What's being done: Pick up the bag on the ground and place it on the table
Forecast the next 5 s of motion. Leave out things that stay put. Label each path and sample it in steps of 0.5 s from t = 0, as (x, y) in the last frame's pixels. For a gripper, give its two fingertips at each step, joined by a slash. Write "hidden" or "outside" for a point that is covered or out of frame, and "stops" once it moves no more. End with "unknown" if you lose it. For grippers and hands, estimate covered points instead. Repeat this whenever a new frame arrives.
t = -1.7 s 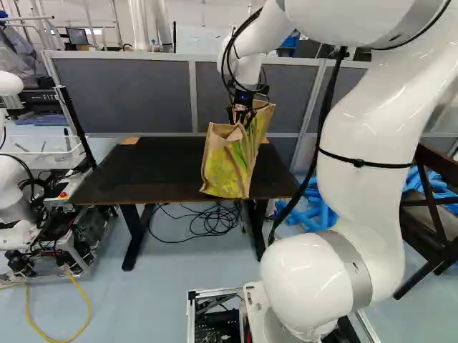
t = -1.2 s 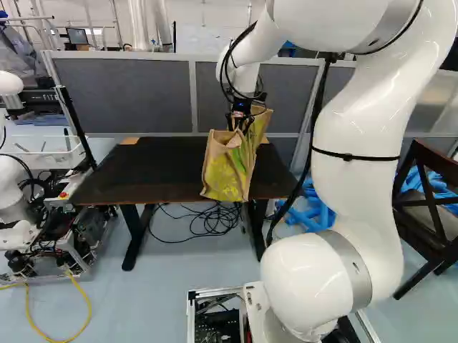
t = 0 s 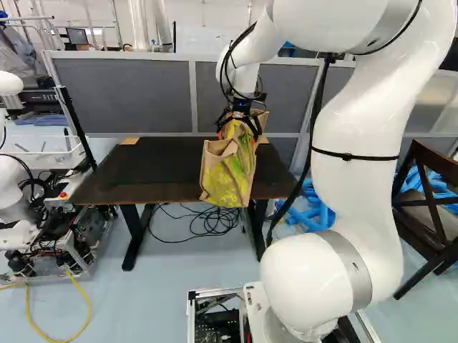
tan and yellow-green tote bag: (231, 162) (231, 162) (231, 162) (231, 161) (231, 161) (230, 157) (228, 151) (226, 144) (224, 138) (224, 134) (224, 131)
robot's right gripper: (223, 141)/(251, 148) (224, 137)/(253, 144) (226, 134)/(258, 140) (229, 130)/(263, 136) stops

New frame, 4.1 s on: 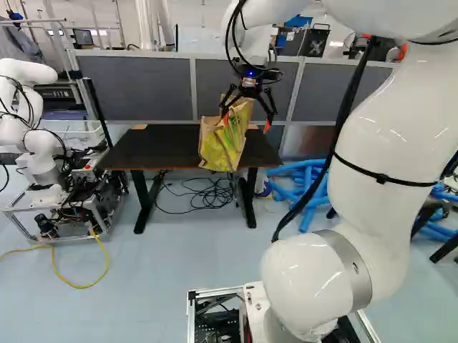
robot's right gripper: (229, 129)/(264, 134) (229, 129)/(264, 134) (229, 129)/(264, 134) (229, 129)/(264, 135) (229, 132)/(263, 138) (229, 135)/(261, 142) (229, 139)/(260, 146) (230, 143)/(259, 150) (231, 147)/(260, 152) (233, 150)/(262, 153) (235, 152)/(264, 153)

